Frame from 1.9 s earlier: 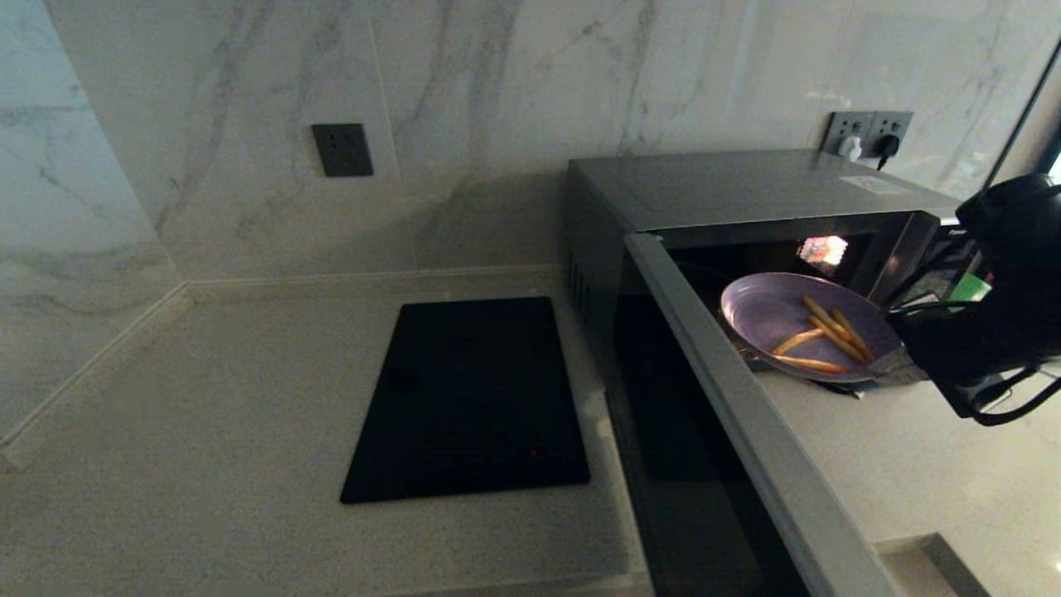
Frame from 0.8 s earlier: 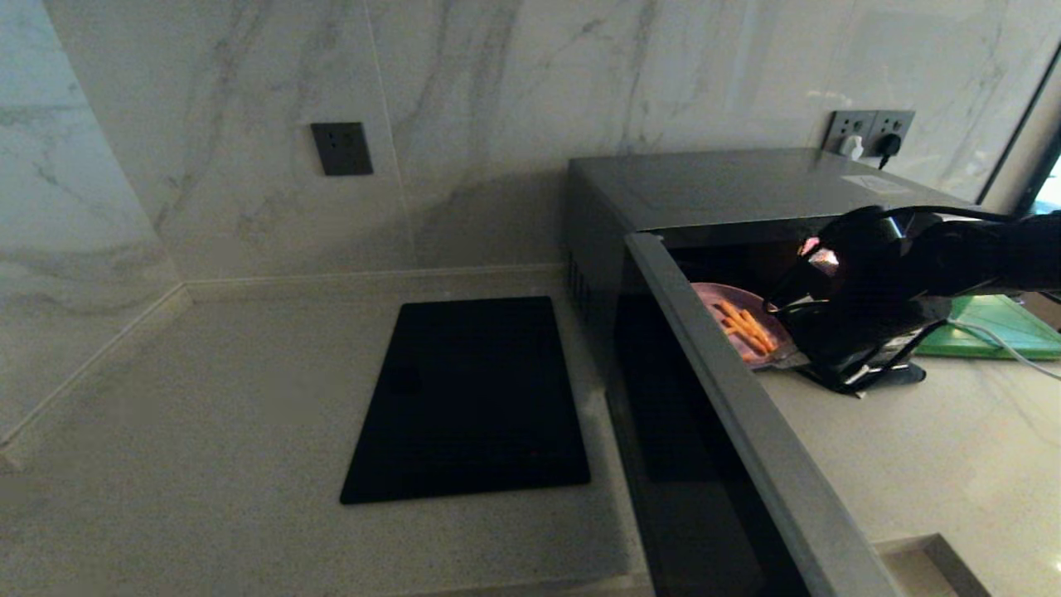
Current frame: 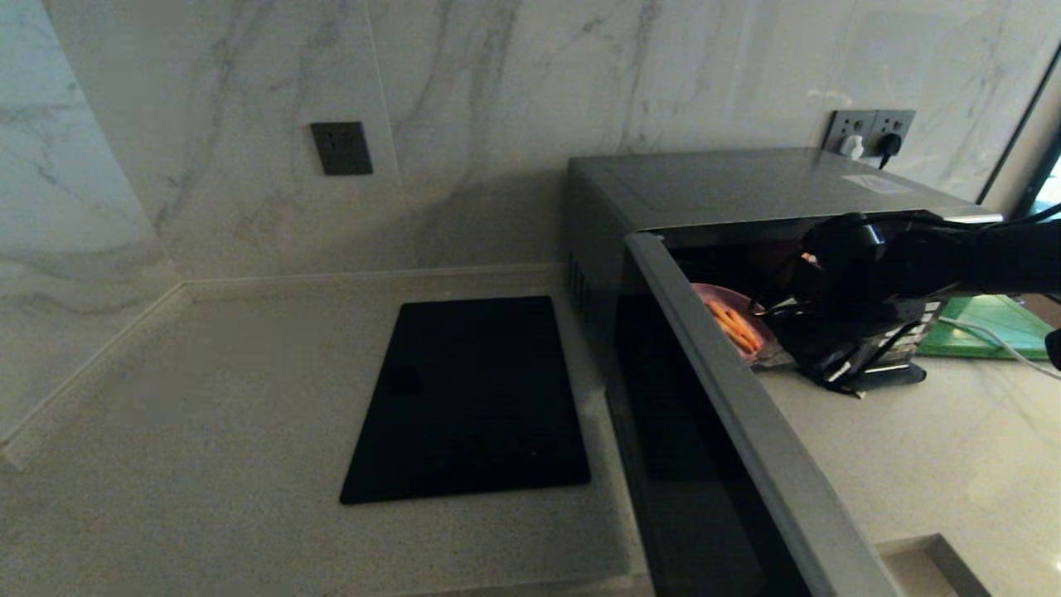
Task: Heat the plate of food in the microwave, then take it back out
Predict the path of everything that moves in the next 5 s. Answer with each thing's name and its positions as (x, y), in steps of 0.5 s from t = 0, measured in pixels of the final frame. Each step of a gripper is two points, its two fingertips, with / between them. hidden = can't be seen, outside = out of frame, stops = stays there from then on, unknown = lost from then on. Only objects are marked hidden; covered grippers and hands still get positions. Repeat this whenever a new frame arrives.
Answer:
black glass microwave door: (723, 461) (723, 461) (723, 461) (723, 461) (723, 461) (723, 461) (723, 461) (723, 461) (723, 461) (725, 461) (756, 459)
robot's right gripper: (768, 357)/(769, 358) (758, 335)/(784, 367) (786, 321)/(829, 371) (912, 344)/(957, 380) (1004, 309)/(1007, 310) (910, 253)/(912, 254) (817, 290)/(818, 290) (813, 409)/(815, 408) (750, 454)/(752, 452) (719, 467)/(722, 466) (741, 428)/(744, 427)

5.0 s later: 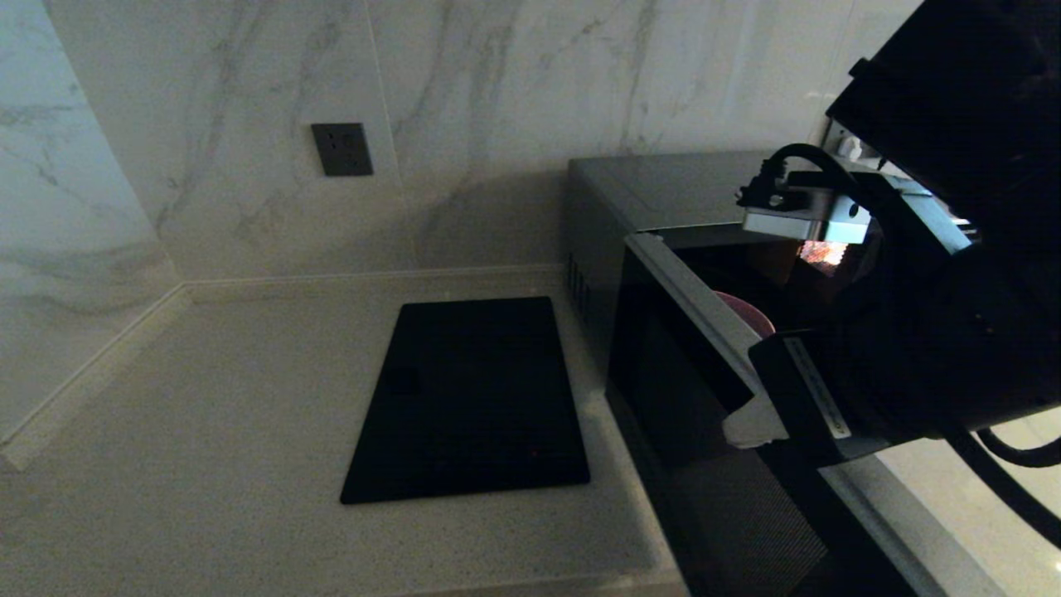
black glass microwave door: (756, 459) (790, 455) (819, 440) (826, 417) (830, 394) (826, 370) (812, 346) (796, 325) (784, 318) stops
robot's right gripper: (741, 428)/(744, 427) (767, 417)/(770, 417) (798, 393)/(801, 394) (837, 369)/(840, 369) (870, 334)/(873, 335) (879, 318)/(882, 319) (887, 288)/(889, 289) (894, 259)/(896, 260) (872, 250)/(874, 251) (862, 243)/(864, 244) (851, 240)/(853, 241)

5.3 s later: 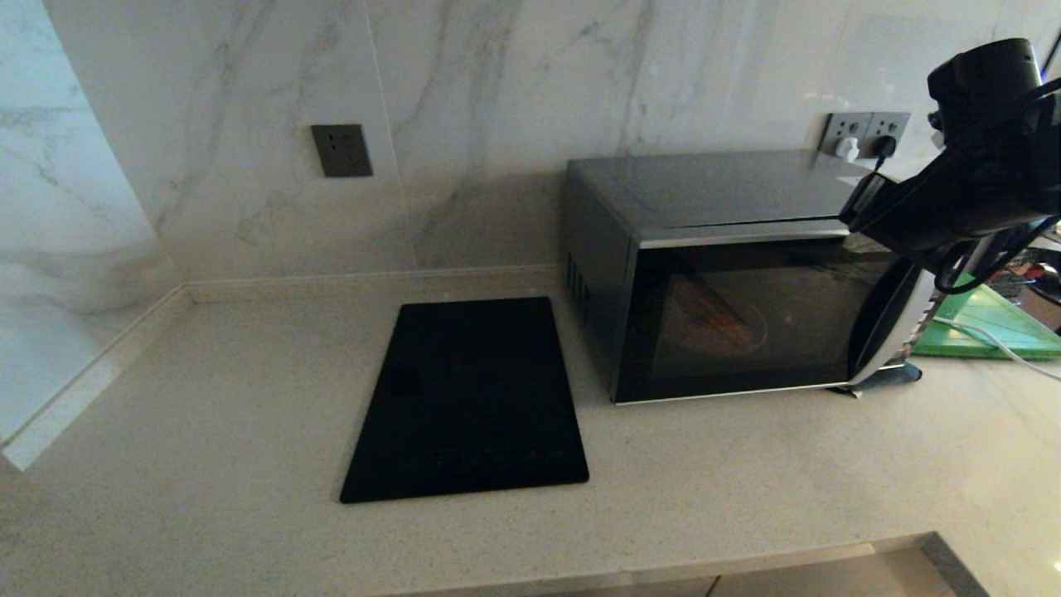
robot's right gripper: (848, 240)/(850, 241) (843, 242)/(845, 243) (838, 238)/(839, 239) (846, 241)/(848, 242) (960, 227)/(962, 229) (1009, 271)/(1011, 272) (963, 305)/(964, 306) (939, 344)/(940, 345) (917, 354)/(917, 356) (904, 357)/(904, 358) (900, 353)/(901, 354)

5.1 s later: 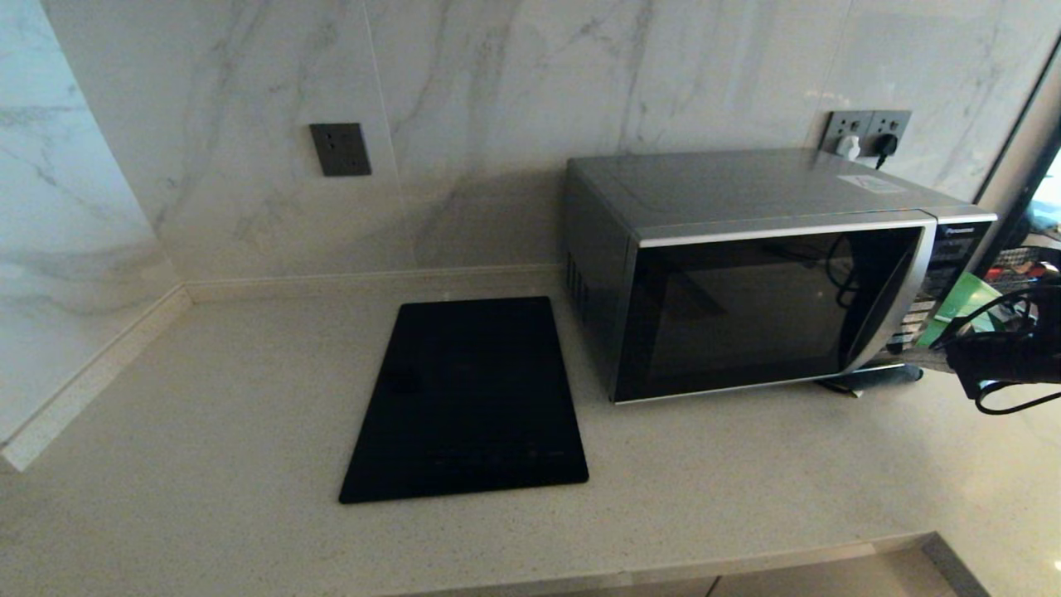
robot's right gripper: (896, 352)/(897, 353) (887, 354)/(888, 356) (967, 334)/(967, 335) outside outside outside outside outside outside outside outside

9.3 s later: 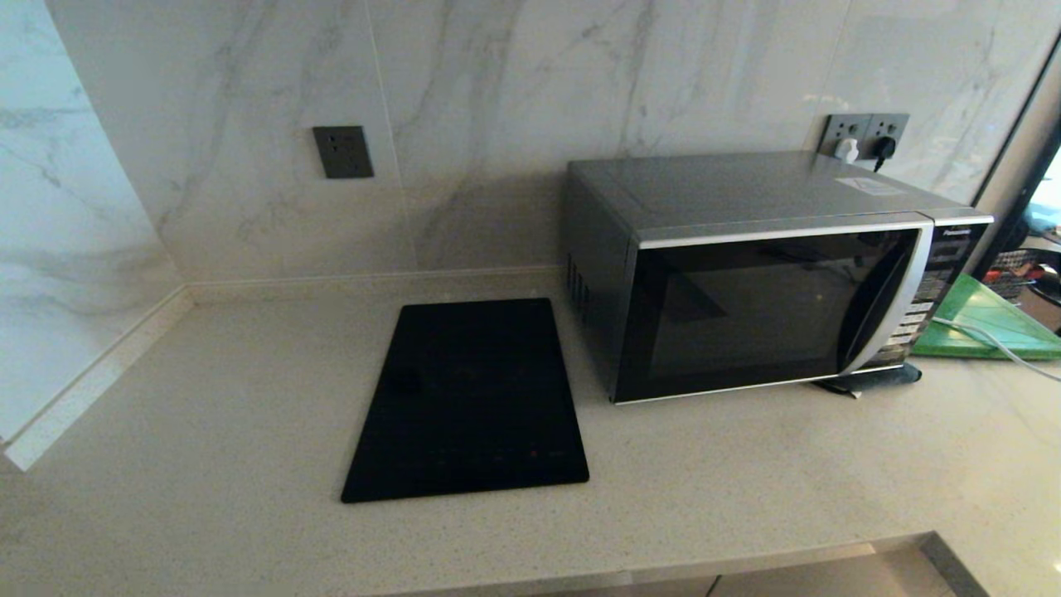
robot's right gripper: outside outside outside outside outside outside (1018, 279)/outside (958, 292)/(1049, 325) (933, 301)/(1025, 330) (892, 295)/(978, 323) (875, 292)/(955, 319)

